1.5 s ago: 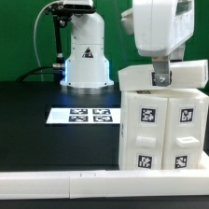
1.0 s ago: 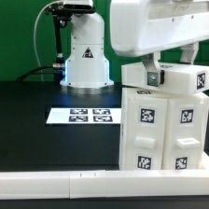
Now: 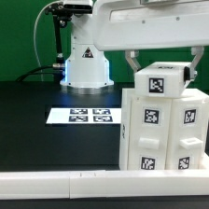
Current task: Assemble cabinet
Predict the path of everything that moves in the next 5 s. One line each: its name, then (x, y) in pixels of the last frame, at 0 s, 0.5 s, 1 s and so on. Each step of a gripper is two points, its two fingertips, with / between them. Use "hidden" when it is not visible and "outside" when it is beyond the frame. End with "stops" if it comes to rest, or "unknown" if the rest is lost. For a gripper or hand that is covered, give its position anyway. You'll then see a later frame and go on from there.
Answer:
gripper: (145, 80)/(184, 79) (147, 80)/(178, 81) (138, 70)/(191, 68) (145, 64)/(200, 58) (168, 58)/(198, 56) (175, 61)/(183, 58) (186, 68)/(164, 62) (188, 74)/(147, 66) (184, 87)/(143, 75) (173, 85)/(151, 78) (160, 85)/(161, 80)

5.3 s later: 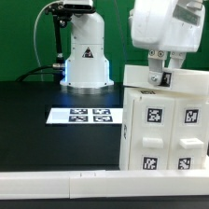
white rectangular cabinet top: (169, 80) (168, 81) (169, 81) (169, 81) (167, 82) (165, 83) stops
gripper: (158, 83)/(170, 81) (147, 83)/(174, 83) (148, 82)/(186, 84) (147, 82)/(184, 86) (161, 82)/(183, 87) (164, 82)/(184, 88) (152, 70)/(202, 71) (148, 71)/(205, 69) (153, 62)/(201, 58) (171, 70)/(200, 63) (194, 74)/(182, 62)

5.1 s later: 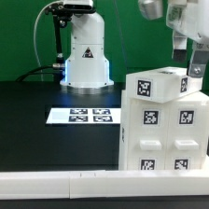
white rectangular cabinet top: (165, 84) (165, 84) (166, 84) (165, 84) (162, 84) (168, 84) (173, 83) (173, 83) (168, 82) (171, 81) (169, 81)
white cabinet body with two doors: (165, 136) (165, 136) (165, 136) (164, 136) (161, 135) (163, 135) (166, 134) (167, 133) (164, 131) (164, 131) (161, 130)
gripper: (194, 74)/(179, 62) (190, 83)/(153, 68) (185, 89)/(144, 72) (172, 87)/(152, 74) (153, 84)/(163, 76) (149, 82)/(171, 77) (152, 78)/(190, 79) (155, 76)/(194, 80) (159, 75)/(191, 81) (166, 74)/(187, 82) (172, 74)/(177, 83)

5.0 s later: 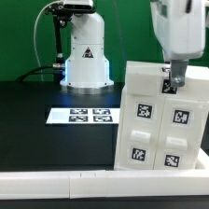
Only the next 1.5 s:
white rectangular cabinet top: (169, 81) (172, 80) (163, 83) (158, 84)
white cabinet body with two doors: (161, 130) (164, 130) (158, 133) (154, 135)
gripper: (172, 74)/(177, 83) (180, 74)/(180, 83) (181, 73)/(185, 85) (186, 52)/(195, 59)

